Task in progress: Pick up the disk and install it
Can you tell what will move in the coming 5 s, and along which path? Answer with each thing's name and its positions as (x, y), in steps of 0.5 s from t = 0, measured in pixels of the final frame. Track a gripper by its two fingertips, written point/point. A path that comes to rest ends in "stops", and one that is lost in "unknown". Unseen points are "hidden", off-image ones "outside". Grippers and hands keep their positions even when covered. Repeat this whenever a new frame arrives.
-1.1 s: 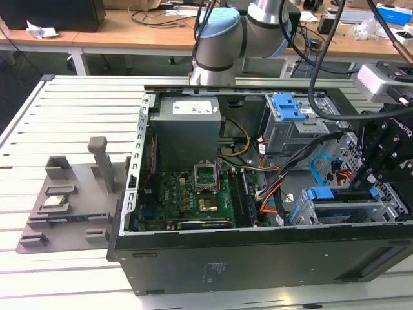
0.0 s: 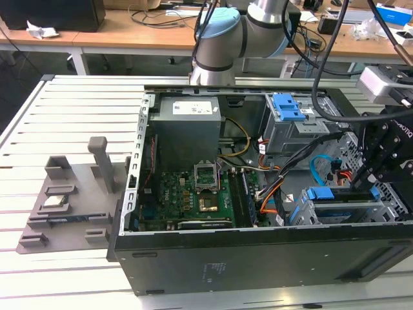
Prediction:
black robot gripper: (352, 185)/(355, 190) (352, 185)/(356, 190) (351, 184)/(356, 191) (351, 183)/(357, 192) (357, 170)/(364, 179) (362, 161)/(369, 169) (363, 160)/(369, 169) (362, 160)/(370, 169) (361, 158)/(372, 172) (345, 156)/(355, 169) (326, 157)/(335, 170)

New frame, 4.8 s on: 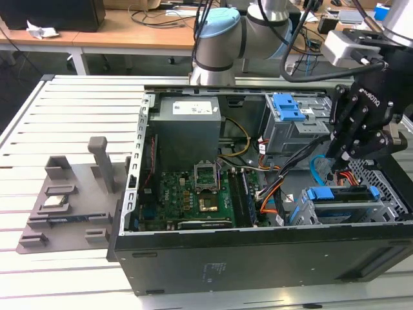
blue SATA cable: (322, 169) (322, 168) (323, 168) (325, 170) (328, 172) (331, 174) stops
black robot gripper: (327, 156)/(336, 170) (326, 159)/(334, 170) (327, 163)/(332, 169) (331, 169)/(336, 175) (336, 175)/(340, 181) (340, 181)/(344, 187) (340, 183)/(344, 190) (339, 184)/(343, 191) (338, 184)/(343, 192) (339, 180)/(346, 189) (348, 160)/(355, 168)

